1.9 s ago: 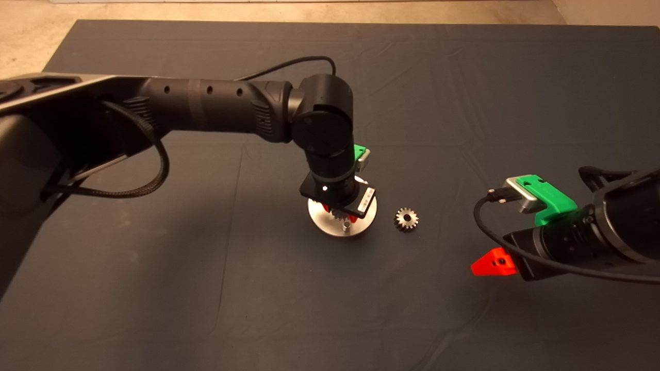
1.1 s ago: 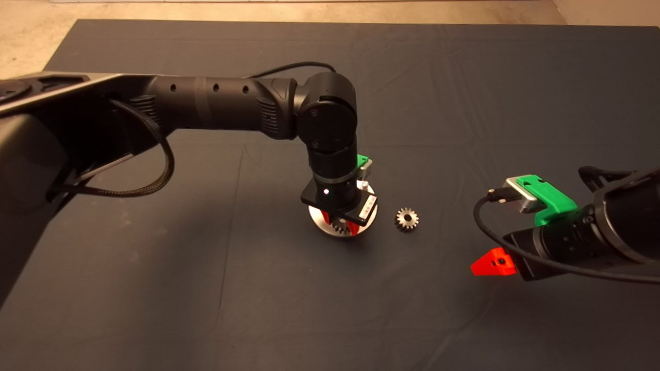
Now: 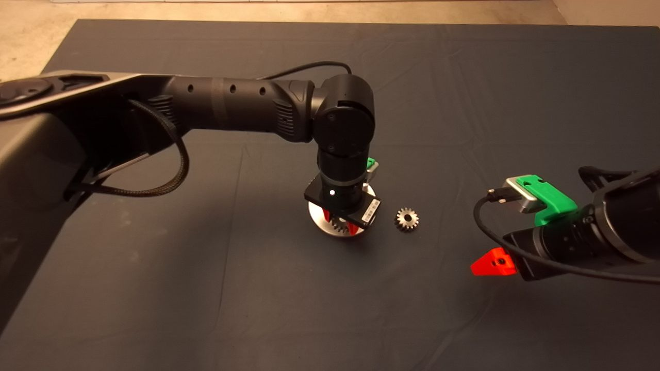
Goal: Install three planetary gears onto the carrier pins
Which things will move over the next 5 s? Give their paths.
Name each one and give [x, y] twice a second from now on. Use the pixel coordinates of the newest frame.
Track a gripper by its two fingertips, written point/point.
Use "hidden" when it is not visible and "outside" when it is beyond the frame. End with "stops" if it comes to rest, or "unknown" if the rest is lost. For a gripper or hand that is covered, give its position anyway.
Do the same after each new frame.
robot's left gripper: [336, 224]/[350, 231] [339, 221]/[353, 228] [337, 216]/[350, 223] [337, 217]/[350, 224] [337, 222]/[350, 229] [337, 222]/[350, 230] [337, 224]/[352, 229] [344, 225]/[360, 228] [354, 227]/[370, 228] [340, 228]/[356, 229] [340, 226]/[356, 227]

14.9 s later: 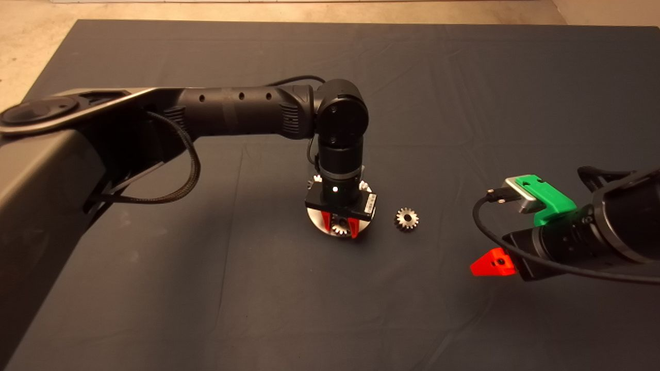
robot's left gripper: [335, 231]/[350, 234] [335, 231]/[350, 234] [335, 231]/[351, 235] [329, 239]/[349, 244] [328, 240]/[353, 246] [315, 240]/[347, 248] [280, 256]/[320, 265] [233, 255]/[282, 262] [201, 263]/[259, 270] [177, 281]/[239, 284] [137, 310]/[204, 311]
robot's right gripper: [478, 270]/[533, 259] [478, 270]/[533, 259] [478, 270]/[533, 259] [478, 270]/[533, 259] [478, 270]/[533, 259] [478, 270]/[533, 259] [471, 265]/[525, 254] [443, 257]/[492, 245] [414, 242]/[457, 228] [398, 234]/[439, 218] [392, 236]/[430, 219]

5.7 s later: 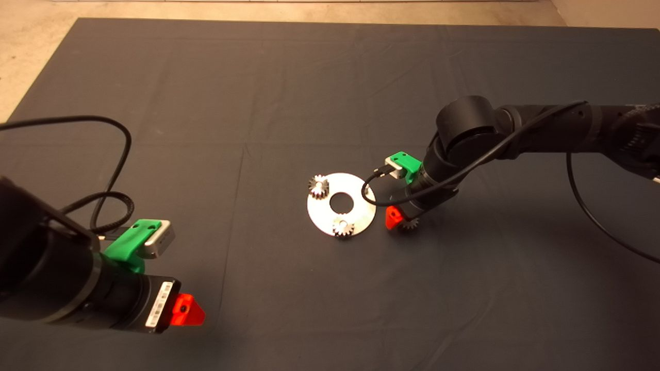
robot's left gripper: [128, 317]/[196, 320] [121, 318]/[189, 320] [106, 319]/[175, 320] [106, 319]/[175, 321] [105, 318]/[175, 320] [105, 318]/[175, 320] [103, 320]/[173, 321] [103, 320]/[173, 322] [103, 320]/[173, 322] stops
robot's right gripper: [392, 225]/[427, 206] [393, 222]/[424, 205] [392, 223]/[420, 208] [385, 228]/[410, 212] [383, 231]/[408, 215] [385, 229]/[408, 215] [392, 227]/[415, 214] [394, 227]/[413, 216] stops

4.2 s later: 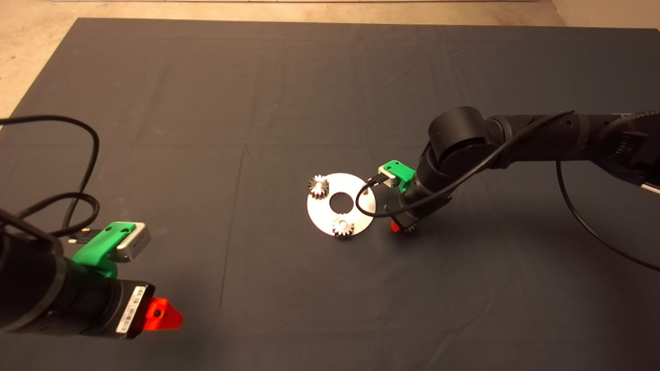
small metal gear: [406, 222] [406, 222] [406, 222] [405, 218] [400, 207] [395, 196] [381, 185] [379, 168] [378, 167] [374, 175] [370, 180]
robot's left gripper: [103, 321]/[172, 323] [100, 323]/[170, 324] [99, 325]/[170, 326] [99, 326]/[169, 327] [97, 330]/[168, 332] [96, 332]/[168, 333] stops
robot's right gripper: [396, 227]/[412, 218] [396, 229]/[411, 220] [397, 229]/[411, 221] [397, 229]/[411, 221] [394, 217]/[408, 209] [389, 204]/[403, 196] [373, 190]/[387, 182] [371, 174]/[386, 167] [369, 171]/[383, 164] [367, 176]/[382, 169] [361, 182]/[375, 175]

